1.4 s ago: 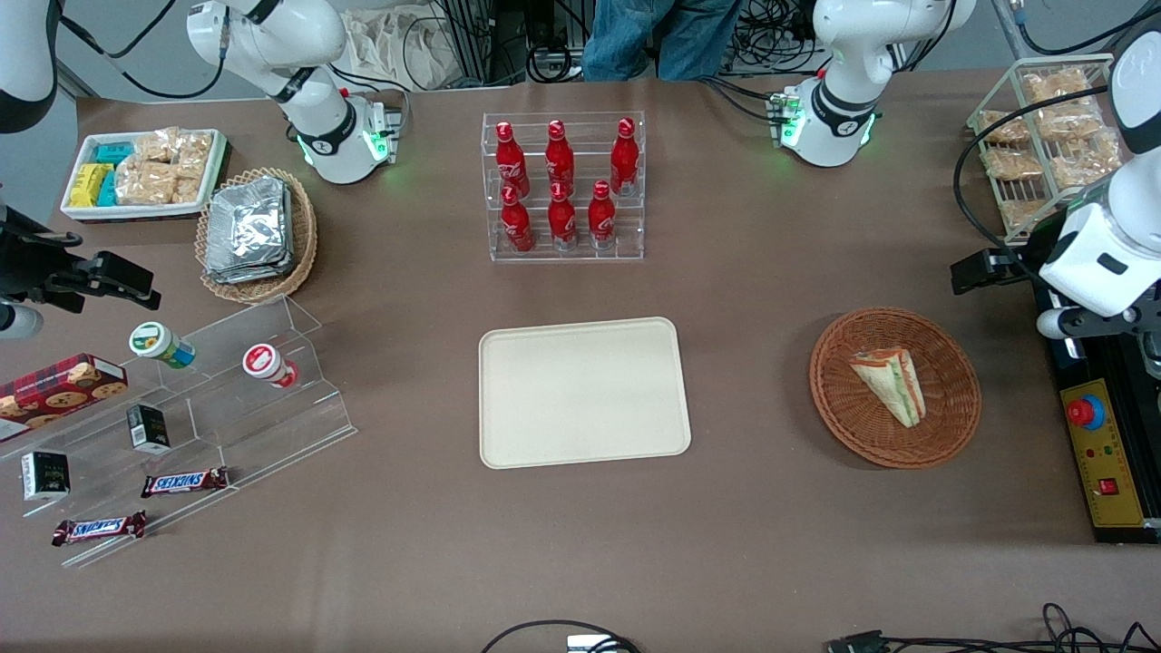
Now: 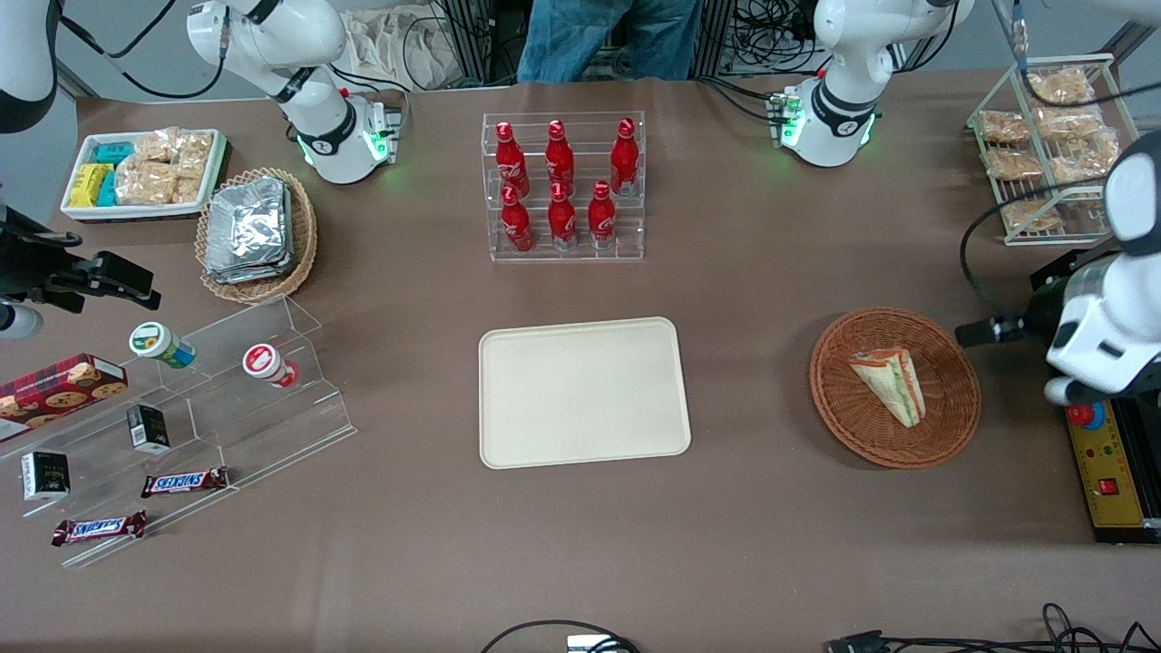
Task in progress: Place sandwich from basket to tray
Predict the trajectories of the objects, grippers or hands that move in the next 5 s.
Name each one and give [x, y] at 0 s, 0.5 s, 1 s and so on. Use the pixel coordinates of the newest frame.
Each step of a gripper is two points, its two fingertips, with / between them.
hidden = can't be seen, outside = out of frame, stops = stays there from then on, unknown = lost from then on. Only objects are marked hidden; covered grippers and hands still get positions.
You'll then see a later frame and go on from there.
wrapped triangular sandwich: [891, 385] [891, 385] [891, 385] [891, 385] [890, 386] [899, 385] [868, 379] [761, 376] hidden hidden hidden
gripper: [961, 338]/[1023, 322] [919, 382]/[970, 362] [893, 396]/[939, 375] [875, 394]/[918, 374] [870, 391]/[902, 375] [890, 388]/[901, 383] [872, 373]/[884, 369] [740, 369]/[752, 368] [660, 382]/[671, 383] [646, 382]/[656, 382] [641, 385]/[655, 385]

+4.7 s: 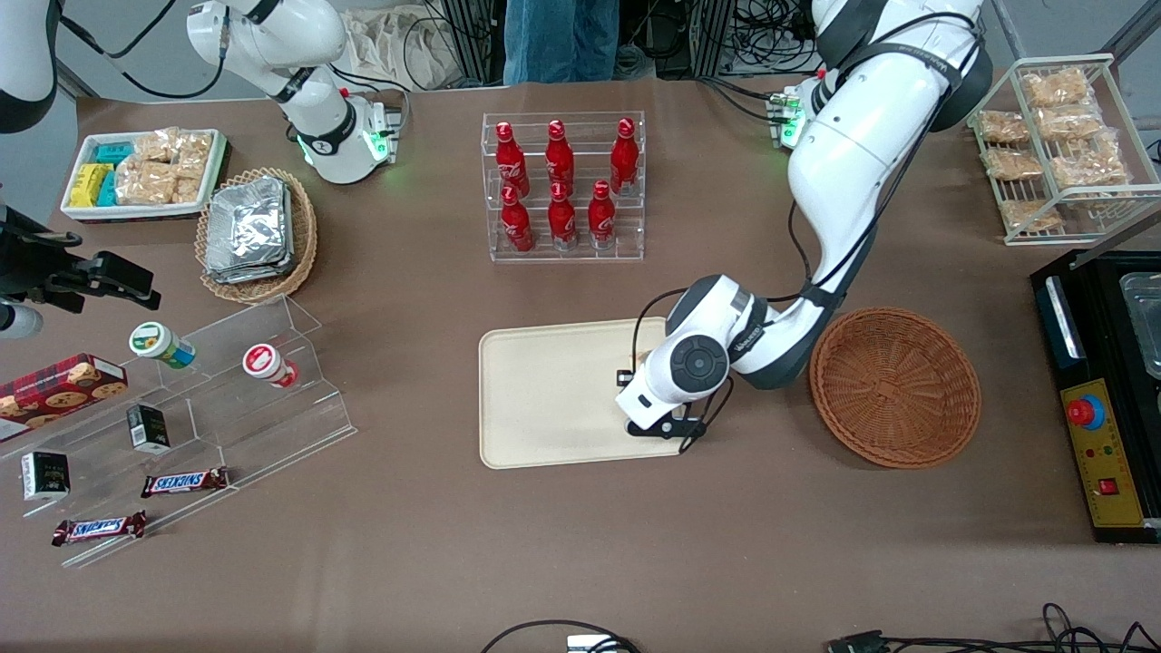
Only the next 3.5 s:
gripper: [642, 383]/[652, 383] [637, 389]/[669, 390] [681, 392]/[736, 388] [816, 337]/[883, 320] [919, 287]/[994, 272] [957, 275]/[1032, 261] [963, 266]/[1037, 253] [981, 269]/[1056, 267]

